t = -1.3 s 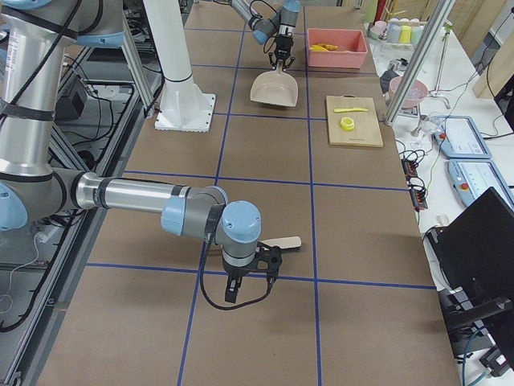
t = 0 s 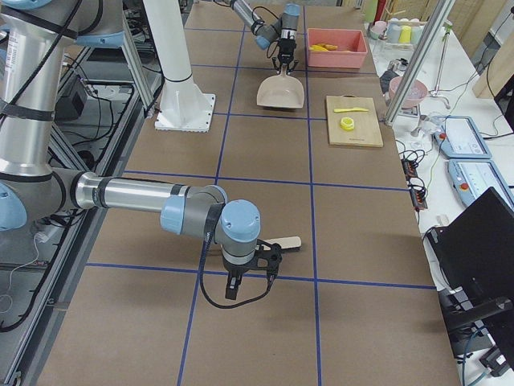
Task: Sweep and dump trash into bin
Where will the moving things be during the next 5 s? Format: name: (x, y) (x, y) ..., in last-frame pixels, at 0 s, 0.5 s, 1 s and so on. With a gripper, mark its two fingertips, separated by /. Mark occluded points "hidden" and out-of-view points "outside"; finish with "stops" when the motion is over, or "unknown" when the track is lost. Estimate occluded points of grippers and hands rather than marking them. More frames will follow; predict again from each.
robot's left gripper: (283, 82)/(277, 81) (283, 83)/(277, 82) (282, 83)/(277, 82) (282, 84)/(276, 83) (283, 84)/(277, 84) (282, 85)/(276, 84) (281, 86)/(275, 85) (281, 86)/(274, 85) (285, 84)/(269, 82) (281, 75)/(265, 74) (295, 53)/(278, 54)

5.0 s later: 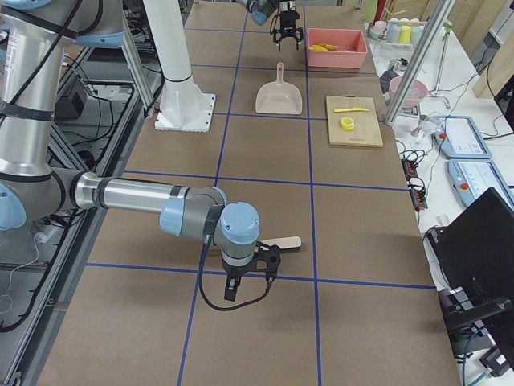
robot's left gripper: (296, 52)/(279, 54) (319, 27)/(305, 35) (309, 22)/(299, 27) (295, 12)/(290, 17) (283, 5)/(281, 9) outside/(278, 6) stops

